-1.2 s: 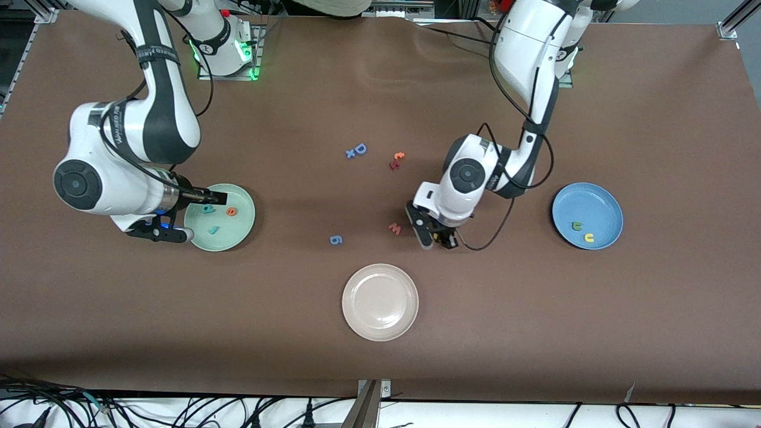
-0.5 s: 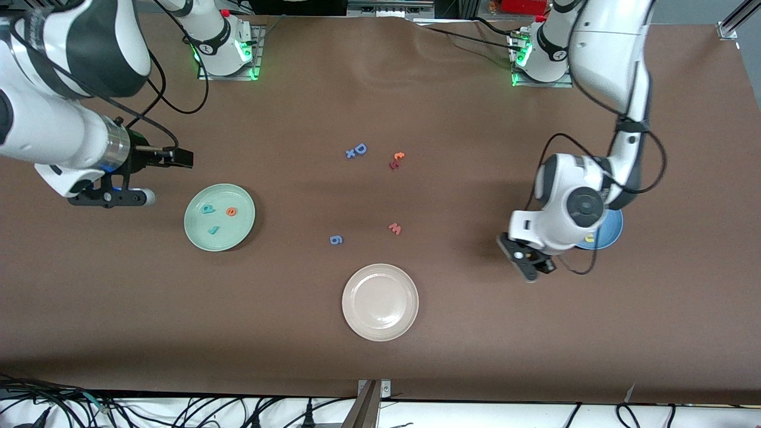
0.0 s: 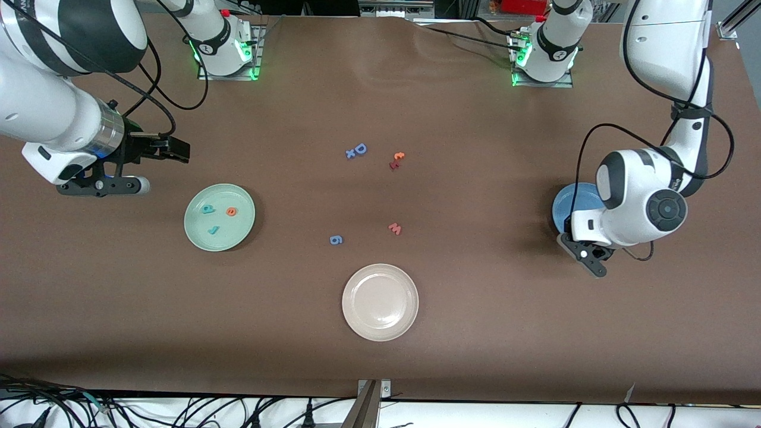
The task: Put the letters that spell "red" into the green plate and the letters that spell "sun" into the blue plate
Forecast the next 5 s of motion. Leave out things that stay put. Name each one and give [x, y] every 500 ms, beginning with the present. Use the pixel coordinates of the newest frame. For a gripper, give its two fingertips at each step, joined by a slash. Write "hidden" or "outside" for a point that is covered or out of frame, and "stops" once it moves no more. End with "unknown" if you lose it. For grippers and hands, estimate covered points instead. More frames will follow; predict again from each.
robot's left gripper: [569, 240]/[574, 245] [588, 222]/[594, 227] [587, 217]/[604, 228] [597, 221]/[629, 241] [619, 196]/[658, 217] [629, 180]/[672, 196] [634, 181]/[677, 195] [633, 181]/[676, 195] [632, 181]/[675, 196] [634, 175]/[680, 189] [633, 174]/[679, 188]
robot's right gripper: [141, 159]/[185, 158] [120, 169]/[164, 169] [93, 142]/[139, 143] [98, 146]/[143, 147] [97, 148]/[142, 148] [96, 148]/[142, 149] [93, 148]/[139, 149] [91, 153]/[138, 154] stops

